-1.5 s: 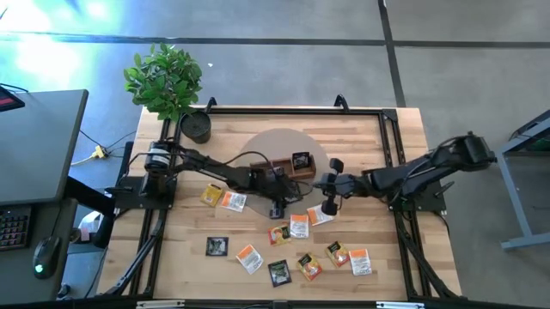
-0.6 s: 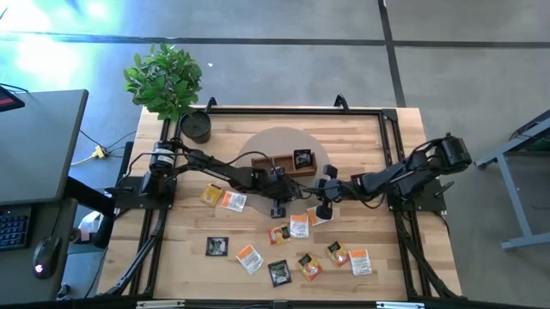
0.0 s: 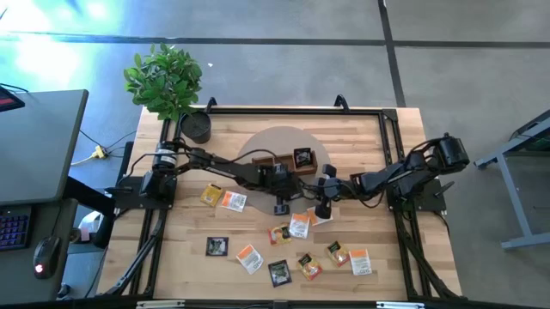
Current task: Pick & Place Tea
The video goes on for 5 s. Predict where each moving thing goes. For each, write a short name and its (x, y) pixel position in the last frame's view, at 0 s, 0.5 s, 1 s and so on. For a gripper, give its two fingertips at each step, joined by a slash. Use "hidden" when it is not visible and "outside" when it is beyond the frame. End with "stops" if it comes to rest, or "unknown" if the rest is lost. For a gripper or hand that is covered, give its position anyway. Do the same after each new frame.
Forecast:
robot's left gripper: (293, 192)/(293, 192) (291, 192)/(291, 192) (282, 195)/(282, 195) (284, 195)/(284, 195) (285, 193)/(285, 193) stops
robot's right gripper: (307, 193)/(307, 191) (303, 195)/(305, 189) (304, 191)/(306, 186) (306, 190)/(309, 186) (306, 190)/(310, 187) (295, 193)/(299, 190) (300, 191)/(300, 191) (308, 190)/(308, 190) (312, 164)/(312, 164) (319, 157)/(319, 157) (317, 155)/(317, 153)

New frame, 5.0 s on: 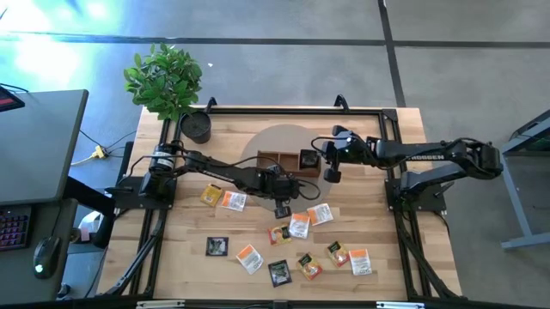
robot's left gripper: (288, 193)/(288, 193) (282, 192)/(282, 192) (260, 182)/(260, 182) (255, 177)/(255, 177) (255, 177)/(255, 177) (255, 176)/(255, 176) (255, 174)/(255, 174) (255, 173)/(255, 173) (255, 173)/(255, 173) (249, 175)/(249, 175) (217, 198)/(217, 198)

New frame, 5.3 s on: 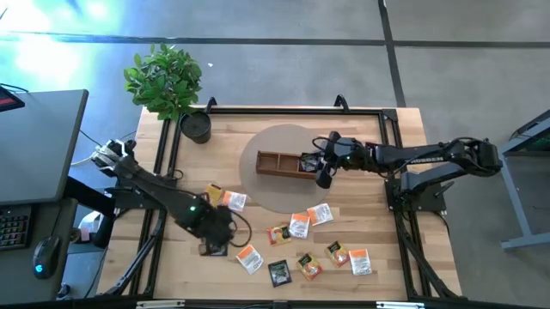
black tea packet: (217, 246) (217, 246) (219, 248) (219, 248) (219, 248) (220, 249) (221, 250) (229, 248) (242, 242) (251, 236) (254, 234)
orange and white tea packet: (250, 259) (250, 259) (250, 259) (250, 259) (250, 259) (250, 259) (250, 259) (254, 259) (261, 260) stops
robot's left gripper: (211, 227)/(211, 228) (196, 233)/(200, 242) (208, 238)/(211, 247) (211, 234)/(215, 243) (213, 235)/(216, 243) (213, 239)/(215, 244) (216, 241)/(218, 246) (217, 243)/(217, 243) (233, 241)/(233, 241) (246, 224)/(246, 224) (246, 226)/(246, 226)
robot's right gripper: (306, 162)/(308, 156) (300, 174)/(301, 168) (299, 178)/(300, 171) (299, 183)/(299, 177) (269, 227)/(268, 223) (244, 254)/(244, 254) (239, 255)/(238, 255) (238, 245)/(238, 245) (259, 226)/(259, 225) (296, 213)/(296, 213) (278, 220)/(277, 214)

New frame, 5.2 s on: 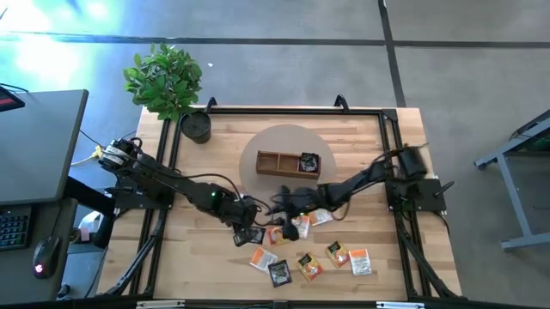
black tea packet: (254, 234) (255, 234) (256, 234) (257, 233) (257, 233) (268, 207) (282, 175) (298, 155) (304, 158) (307, 159) (308, 160)
robot's left gripper: (248, 226)/(248, 226) (249, 227)/(249, 227) (252, 226)/(252, 226) (255, 224)/(255, 224) (257, 221)/(257, 222) (260, 215)/(262, 222) (267, 202)/(270, 209) (254, 164)/(259, 172) (238, 147)/(244, 154) (235, 140)/(241, 146) (235, 140)/(241, 146)
robot's right gripper: (266, 225)/(265, 217) (256, 228)/(256, 219) (258, 230)/(258, 221) (258, 234)/(257, 228) (257, 230)/(257, 230) (257, 229)/(257, 229) (277, 189)/(277, 189) (305, 151)/(305, 151) (312, 158)/(312, 158) (308, 156)/(308, 156) (307, 160)/(309, 157)

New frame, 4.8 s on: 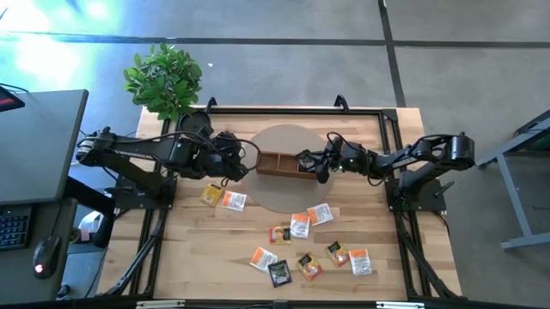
robot's left gripper: (235, 140)/(241, 146) (235, 140)/(240, 147) (235, 140)/(241, 146) (236, 140)/(242, 147) (235, 140)/(241, 147) (222, 148)/(227, 155) (222, 167)/(225, 174) (241, 193)/(242, 200) (235, 183)/(237, 189) (232, 188)/(233, 194) (237, 196)/(237, 202)
robot's right gripper: (308, 157)/(309, 155) (310, 162)/(313, 156) (311, 161)/(312, 157) (307, 166)/(307, 166) (306, 164)/(306, 164) (311, 167)/(311, 167) (316, 190)/(316, 189) (311, 198)/(311, 193) (310, 196)/(310, 189) stops

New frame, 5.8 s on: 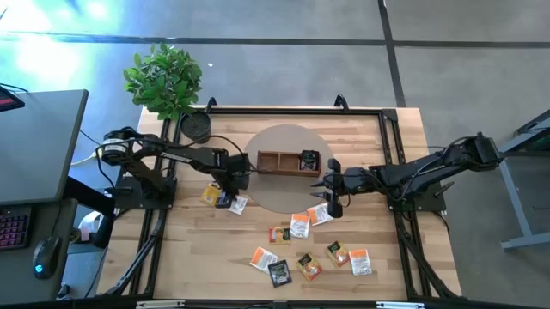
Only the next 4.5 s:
robot's left gripper: (237, 196)/(235, 201) (241, 196)/(241, 197) (259, 204)/(259, 205) (254, 206)/(254, 207) (262, 207)/(262, 208) (266, 196)/(267, 200) (248, 204)/(246, 213) (247, 210)/(245, 219) (245, 216)/(245, 217) (250, 215)/(249, 217)

